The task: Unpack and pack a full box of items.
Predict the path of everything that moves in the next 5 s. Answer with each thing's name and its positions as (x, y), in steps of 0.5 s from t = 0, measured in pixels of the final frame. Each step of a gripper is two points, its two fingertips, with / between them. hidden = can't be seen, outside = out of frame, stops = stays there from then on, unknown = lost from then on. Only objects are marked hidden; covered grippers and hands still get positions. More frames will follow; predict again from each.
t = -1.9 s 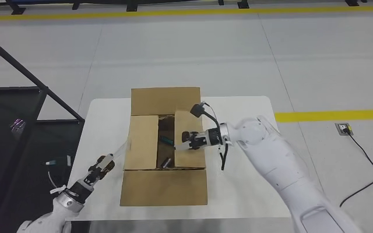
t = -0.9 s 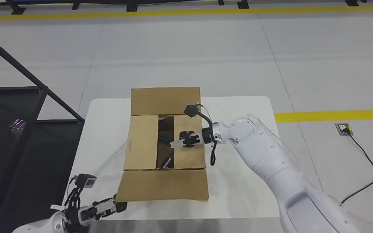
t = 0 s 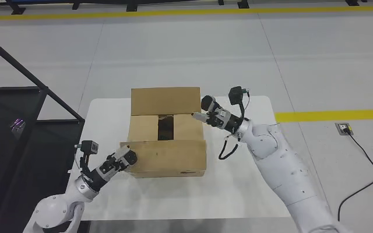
brown cardboard box: (165, 136) (165, 136) (165, 136) (165, 136) (165, 136) (165, 136) (165, 136) (165, 136) (161, 139) (159, 141) (157, 142)
clear packing tape strip: (109, 160) (109, 160) (109, 160) (109, 160) (109, 160) (109, 160) (109, 160) (108, 161) (103, 164) (98, 166) (96, 167)
robot's left gripper: (134, 154)/(127, 147) (135, 153)/(131, 145) (133, 153)/(129, 146) (134, 152)/(132, 146) (135, 151)/(133, 141) (136, 151)/(134, 142) (117, 149)/(103, 145) (84, 140)/(66, 129) (94, 136)/(84, 122) (100, 142)/(90, 131) (114, 164)/(100, 163)
robot's right gripper: (193, 115)/(203, 99) (193, 93)/(208, 96) (188, 98)/(203, 101) (188, 94)/(203, 100) (193, 92)/(207, 102) (192, 93)/(206, 103) (191, 94)/(205, 104) (188, 101)/(203, 110) (186, 112)/(199, 117) (190, 115)/(199, 119) (184, 106)/(197, 114)

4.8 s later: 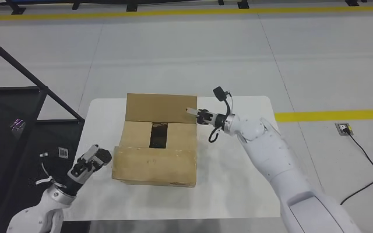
brown cardboard box: (157, 142) (157, 142) (157, 147) (157, 151) (157, 153) (157, 153) (159, 153) (164, 153) stops
clear packing tape strip: (96, 167) (96, 167) (96, 167) (96, 167) (96, 167) (97, 167) (98, 167) (104, 167) (104, 166) (103, 165) (97, 158)
robot's left gripper: (107, 152)/(95, 146) (122, 169)/(112, 167) (128, 160)/(125, 154) (132, 157)/(132, 150) (120, 152)/(117, 146) (103, 161)/(99, 155) (112, 163)/(110, 157) (117, 163)/(115, 157) (114, 168)/(108, 160) (117, 170)/(109, 157) (114, 155)/(102, 140)
robot's right gripper: (186, 109)/(198, 116) (185, 101)/(194, 111) (194, 101)/(193, 107) (184, 123)/(186, 129) (176, 129)/(181, 139) (174, 129)/(179, 140) (174, 132)/(179, 141) (180, 130)/(185, 141) stops

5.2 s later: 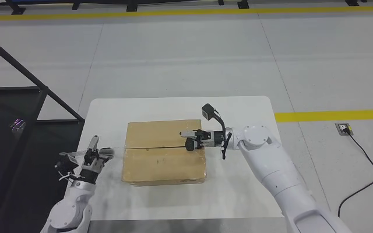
clear packing tape strip: (93, 154) (71, 149) (86, 140) (109, 135) (139, 133) (157, 131) (157, 132) (158, 133) (159, 134) stops
robot's left gripper: (109, 150)/(95, 136) (98, 147)/(79, 137) (99, 144)/(80, 137) (113, 138)/(101, 131) (125, 141)/(120, 133) (133, 142)/(131, 134) (108, 137)/(92, 130) (104, 144)/(86, 136) (126, 139)/(118, 128) stops
robot's right gripper: (181, 133)/(186, 144) (182, 133)/(187, 144) (184, 133)/(188, 144) (187, 132)/(190, 142) (191, 130)/(191, 137) (202, 129)/(195, 130) (199, 122)/(195, 126) (195, 114)/(193, 112) (183, 105)/(194, 110) (180, 116)/(194, 118) (181, 125)/(192, 119)

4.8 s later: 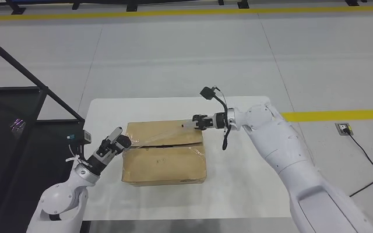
clear packing tape strip: (160, 136) (161, 136) (161, 137) (162, 139) (163, 143) (164, 146) stops
robot's left gripper: (127, 138)/(119, 128) (127, 139)/(119, 129) (127, 139)/(119, 130) (132, 140)/(126, 130) (136, 142)/(132, 132) (138, 142)/(137, 132) (142, 142)/(141, 132) (147, 142)/(149, 133) (156, 143)/(159, 134) (167, 143)/(173, 133) (182, 142)/(190, 131)
robot's right gripper: (182, 126)/(193, 122) (180, 125)/(186, 122) (182, 125)/(182, 125) (183, 127)/(183, 127) (186, 134)/(186, 134) (188, 138)/(189, 138) (188, 139)/(190, 137) (188, 138)/(196, 133) (198, 135)/(211, 127) (211, 142)/(219, 131) (221, 146)/(228, 135)

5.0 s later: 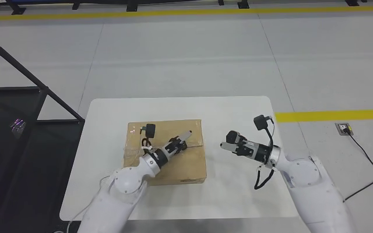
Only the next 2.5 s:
robot's left gripper: (182, 142)/(190, 131) (194, 142)/(204, 132) (177, 142)/(184, 132) (149, 145)/(150, 133) (125, 149)/(119, 136) (93, 151)/(69, 144)
robot's right gripper: (221, 146)/(228, 135) (227, 147)/(233, 138) (222, 145)/(228, 135) (214, 142)/(220, 131) (209, 141)/(216, 130) (215, 127)/(221, 121)

